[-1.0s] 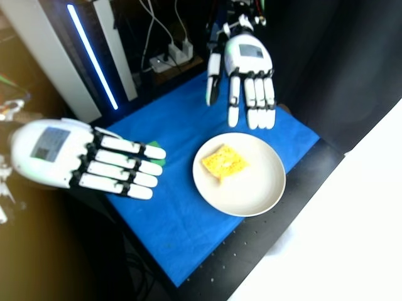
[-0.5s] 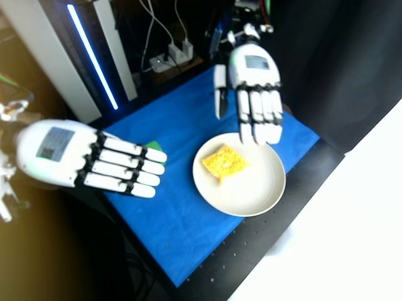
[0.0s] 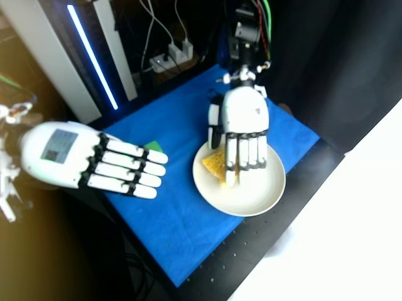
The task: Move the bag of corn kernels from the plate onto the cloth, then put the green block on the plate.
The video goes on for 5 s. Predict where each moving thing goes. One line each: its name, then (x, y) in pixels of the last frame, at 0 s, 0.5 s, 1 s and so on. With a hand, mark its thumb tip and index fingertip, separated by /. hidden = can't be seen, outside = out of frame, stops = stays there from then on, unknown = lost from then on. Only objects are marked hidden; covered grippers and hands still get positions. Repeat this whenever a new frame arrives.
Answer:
yellow bag of corn kernels: (224, 163) (231, 158) (241, 129) (216, 95) (206, 99) (205, 103) stops
white round plate: (239, 174) (236, 163) (236, 160) stops
green block: (154, 154) (154, 154) (154, 154) (154, 154) (154, 154) hidden (154, 154) hidden hidden (139, 145) (139, 145)
left robot hand: (124, 144)/(167, 159) (124, 144)/(168, 159) (125, 142)/(169, 159) (129, 137)/(169, 156) (127, 136)/(170, 152) (131, 134)/(175, 147) (142, 140)/(182, 149) (152, 138)/(184, 137) (146, 121)/(177, 117) (137, 100)/(168, 95) (141, 125)/(170, 125)
right robot hand: (212, 147)/(230, 184) (225, 150)/(228, 182) (229, 125)/(241, 142) (207, 89)/(217, 103) (196, 81)/(219, 102) (201, 68)/(245, 89) (217, 65)/(261, 79) (220, 65)/(264, 75) (222, 64)/(266, 73) (224, 63)/(269, 71) (224, 63)/(269, 71)

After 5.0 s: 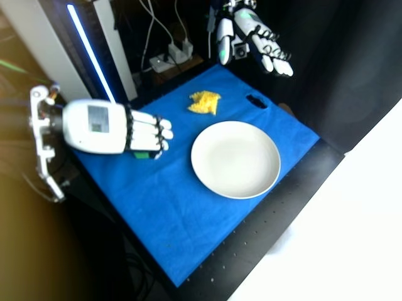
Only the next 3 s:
green block: (139, 145) hidden hidden hidden (234, 159) stops
left robot hand: (141, 125)/(170, 125) (143, 142)/(158, 140) (146, 133)/(163, 129) (205, 127)/(221, 118) (227, 145)/(251, 132) (229, 152)/(258, 139) (234, 142)/(263, 133)

